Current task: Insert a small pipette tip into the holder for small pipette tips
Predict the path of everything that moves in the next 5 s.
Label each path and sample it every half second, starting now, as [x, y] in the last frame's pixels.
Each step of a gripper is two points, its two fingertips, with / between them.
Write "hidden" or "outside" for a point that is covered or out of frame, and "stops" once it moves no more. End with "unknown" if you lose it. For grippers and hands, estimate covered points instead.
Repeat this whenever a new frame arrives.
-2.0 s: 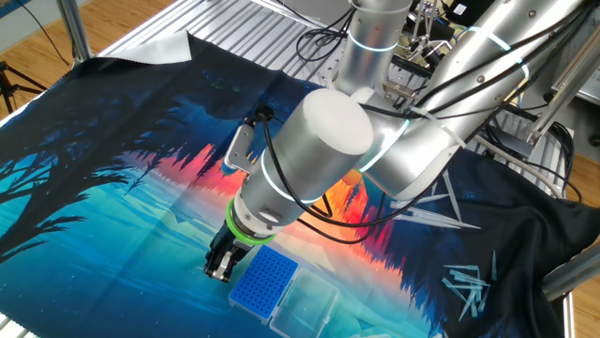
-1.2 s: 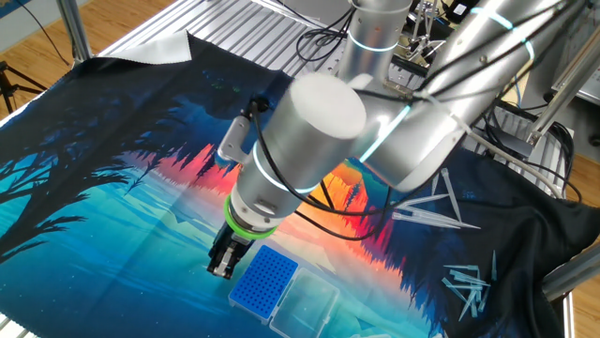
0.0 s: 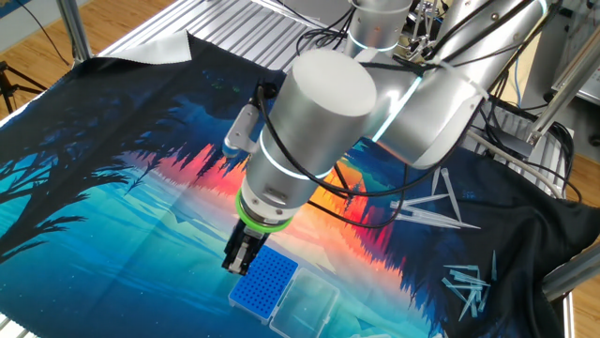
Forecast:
gripper: [228, 267]/[229, 266] [237, 267]/[238, 265] [244, 267]/[245, 266] [251, 268]/[252, 267] [260, 266]/[261, 264] [263, 265]/[264, 264] [264, 266]/[265, 264] [268, 264]/[269, 263] [271, 263]/[272, 262] stops

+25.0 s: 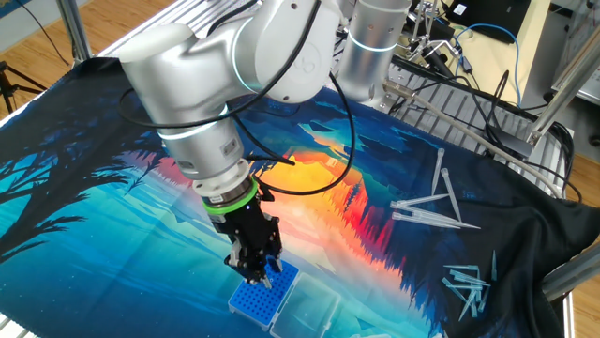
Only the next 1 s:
gripper: [270, 284]/[276, 274] [262, 291]/[280, 263] [266, 289]/[282, 254]

